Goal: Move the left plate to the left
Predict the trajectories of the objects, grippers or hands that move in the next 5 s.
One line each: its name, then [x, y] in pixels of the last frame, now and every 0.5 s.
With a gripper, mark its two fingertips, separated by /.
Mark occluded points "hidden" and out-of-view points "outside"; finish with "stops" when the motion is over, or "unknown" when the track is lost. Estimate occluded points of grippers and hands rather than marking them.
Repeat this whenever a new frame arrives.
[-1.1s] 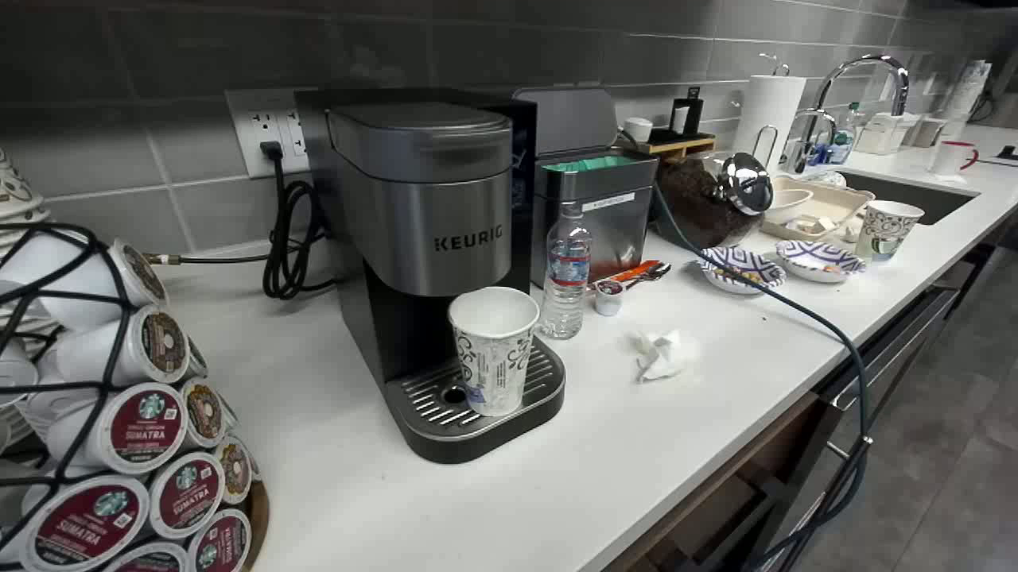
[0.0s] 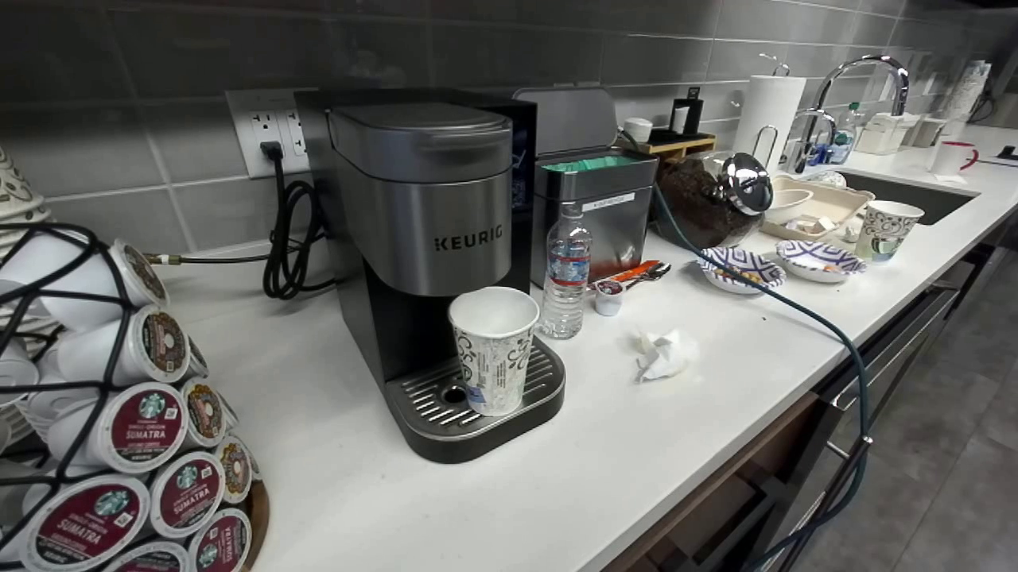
blue patterned paper plate with food scraps: [741, 270] [741, 270] [741, 270] [741, 270] [741, 270] [741, 270] [738, 269] [732, 265] [742, 262] [762, 249] [779, 239]
gripper: outside outside/[980, 248] [992, 249]/[931, 235] [867, 265]/[809, 242] [829, 281]/[777, 255] [819, 289]/[771, 263] [779, 284]/[756, 271] [769, 269]/[766, 267] [776, 257]/[775, 257] [802, 233]/[801, 232] [818, 230]/[816, 230]

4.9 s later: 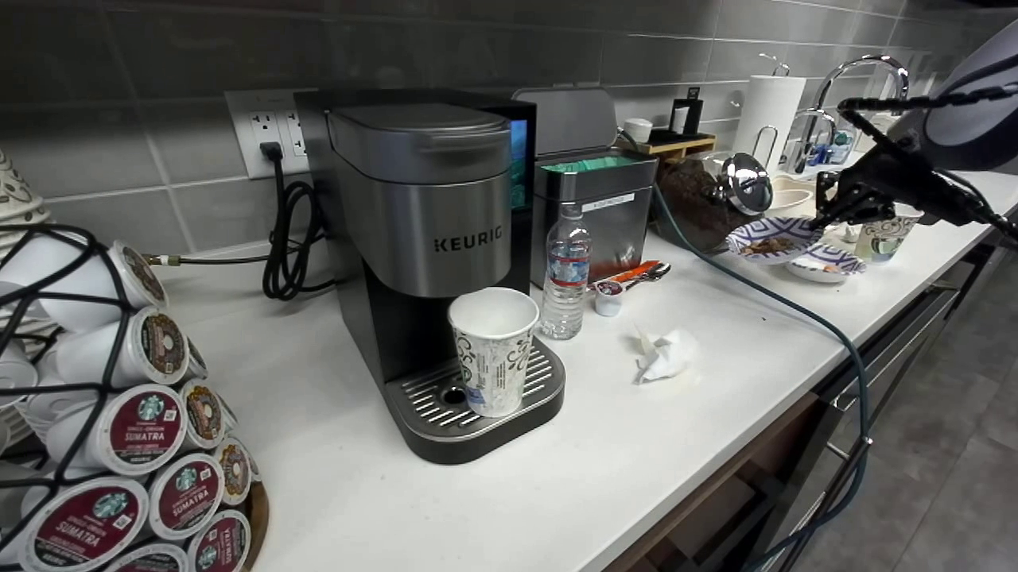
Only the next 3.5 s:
blue patterned paper plate with food scraps: [773, 240] [794, 237] [814, 234] [773, 258] [731, 282] [697, 302] [691, 305] [687, 307]
gripper: [814, 228]/[813, 227] [843, 225]/[842, 224] [858, 222]/[857, 221] [820, 259]/[819, 258] [774, 294]/[773, 293] [733, 295]/[731, 294] [738, 297]/[724, 288] [830, 265]/[803, 245]

